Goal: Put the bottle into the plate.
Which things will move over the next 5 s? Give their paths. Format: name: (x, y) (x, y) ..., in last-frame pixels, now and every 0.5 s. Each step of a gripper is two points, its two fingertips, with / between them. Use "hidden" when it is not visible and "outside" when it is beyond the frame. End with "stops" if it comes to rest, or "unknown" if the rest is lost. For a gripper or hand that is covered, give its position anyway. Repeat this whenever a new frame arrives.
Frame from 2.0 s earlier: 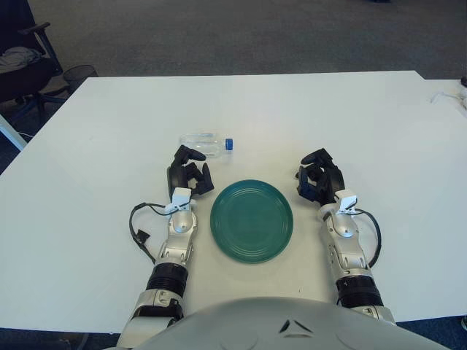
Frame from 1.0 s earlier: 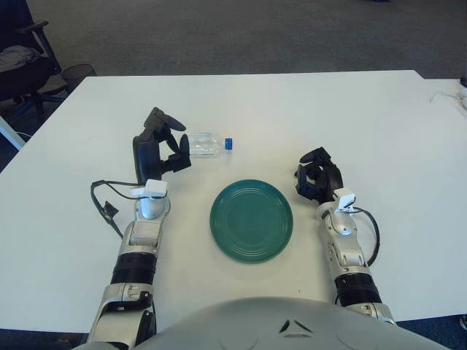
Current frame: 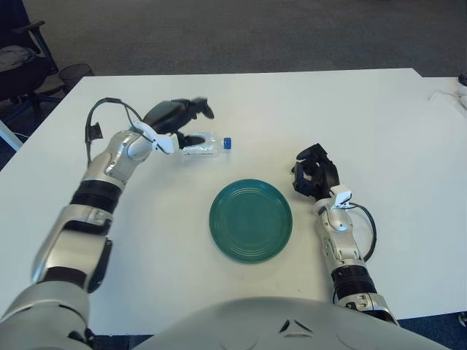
clear plastic bottle with blue cap: (205, 144) (205, 144) (205, 144) (205, 144) (205, 144) (206, 145) (207, 145) (207, 146) (208, 148) (210, 149) (214, 149)
left gripper: (205, 141)/(214, 118) (192, 153)/(213, 119) (183, 162)/(211, 120) (183, 162)/(210, 121) (188, 161)/(212, 120) (193, 161)/(212, 122) (198, 161)/(212, 124) (200, 162)/(211, 127) (203, 163)/(211, 132) (206, 164)/(211, 136) (212, 164)/(215, 137)

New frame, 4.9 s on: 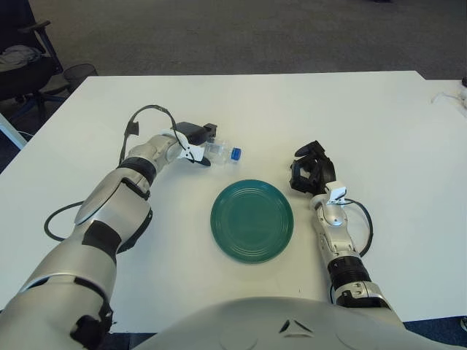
clear plastic bottle with blue cap: (213, 149) (217, 149) (221, 144) (223, 104) (231, 108) (245, 158) (252, 181) (253, 186) (253, 191) (251, 195) (249, 198)
left gripper: (211, 165)/(214, 138) (217, 161)/(220, 136) (221, 159)/(223, 133) (228, 124)/(231, 90) (227, 133)/(248, 87) (234, 168)/(266, 138) (238, 185)/(270, 162) (240, 189)/(268, 169) (239, 192)/(269, 176) (239, 193)/(269, 181) (235, 197)/(268, 183)

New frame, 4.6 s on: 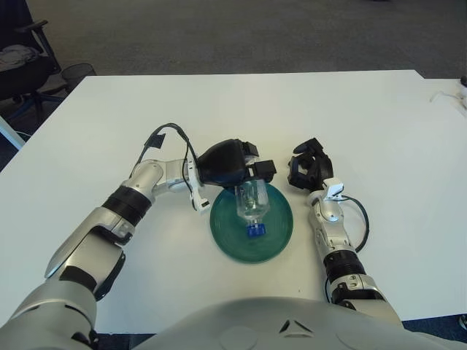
clear plastic bottle with blue cap: (251, 196) (248, 199) (245, 202) (246, 207) (254, 217) (261, 227) (263, 229) (263, 229) (264, 229) (266, 229) (268, 228)
left gripper: (239, 193)/(269, 182) (234, 197)/(268, 184) (230, 202)/(267, 185) (226, 205)/(268, 185) (225, 207)/(274, 180) (224, 209)/(279, 175) (215, 175)/(254, 140) (204, 132)/(221, 98) (190, 114)/(195, 89) (180, 131)/(185, 125) (198, 142)/(198, 138)

